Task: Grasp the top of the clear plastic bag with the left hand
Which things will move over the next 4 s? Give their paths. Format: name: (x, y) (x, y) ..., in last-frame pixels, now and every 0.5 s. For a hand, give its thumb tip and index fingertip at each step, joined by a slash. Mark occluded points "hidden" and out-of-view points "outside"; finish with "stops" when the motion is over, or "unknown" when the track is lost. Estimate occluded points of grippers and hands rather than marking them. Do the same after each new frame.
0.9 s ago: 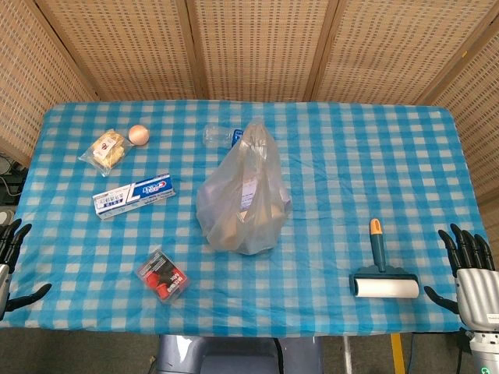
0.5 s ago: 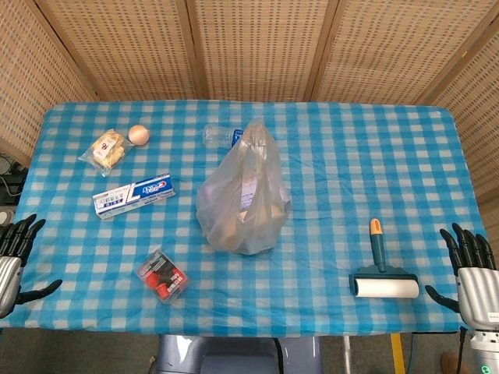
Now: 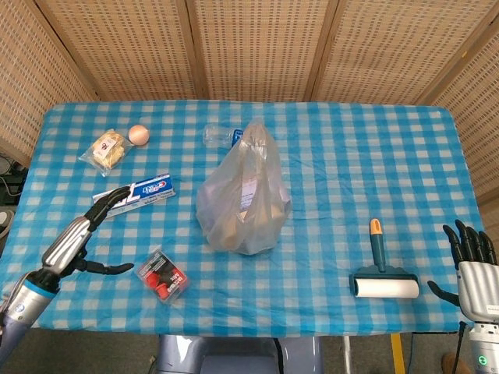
left robot hand: (133, 266)/(129, 189) (207, 229)/(217, 155) (242, 215)/(247, 143) (272, 208)/(278, 140) (306, 202)/(310, 137) (317, 196)/(320, 145) (316, 185)/(308, 170) (302, 173)/(274, 169) (273, 143)/(247, 158)
right robot hand: (429, 282)/(444, 226) (437, 278)/(457, 222) (441, 277)/(462, 221) stops

